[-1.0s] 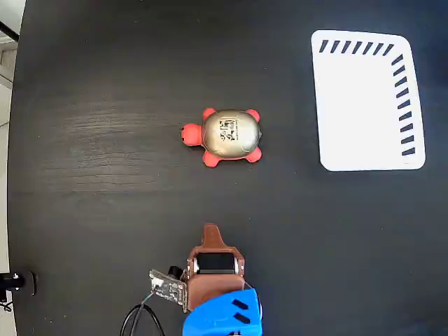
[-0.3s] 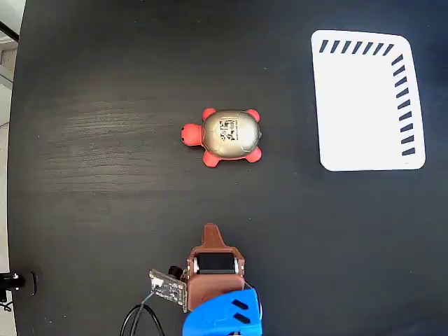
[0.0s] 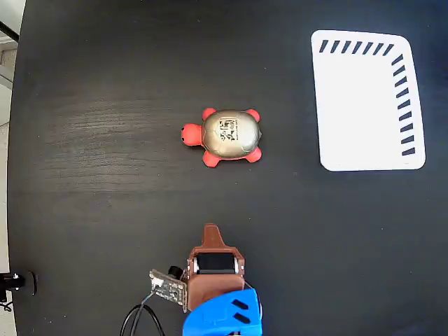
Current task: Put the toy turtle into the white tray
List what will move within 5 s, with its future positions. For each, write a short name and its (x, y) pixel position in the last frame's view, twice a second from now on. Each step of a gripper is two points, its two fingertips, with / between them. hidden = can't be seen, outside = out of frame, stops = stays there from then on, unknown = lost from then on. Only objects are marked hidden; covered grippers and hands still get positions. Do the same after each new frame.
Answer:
red toy turtle with gold shell: (226, 136) (226, 136) (226, 136) (226, 136) (226, 136) (226, 136) (226, 136) hidden hidden hidden (251, 110)
brown robot gripper: (210, 225)/(211, 228) (212, 224)/(213, 229) (219, 199)/(219, 205) (225, 159)/(225, 182) (231, 119)/(231, 159) (229, 102)/(230, 156) (225, 98)/(227, 160) (226, 102)/(227, 161) (230, 111)/(230, 160) (236, 111)/(235, 160) (256, 85)/(252, 139)

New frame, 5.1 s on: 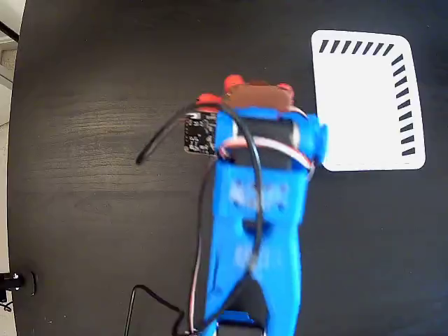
red toy turtle with gold shell: (251, 110) (298, 106) (346, 102) (375, 99) (366, 99) (365, 92) (364, 92) hidden (364, 92) stops
brown robot gripper: (258, 82)/(255, 136) (309, 82)/(300, 131) (360, 82)/(345, 125) (393, 80)/(372, 121) (390, 74)/(364, 120) (383, 69)/(358, 116) (361, 58)/(346, 106) (288, 78)/(280, 114) (190, 116)/(191, 133) (196, 182)/(198, 188) (202, 216)/(203, 221)

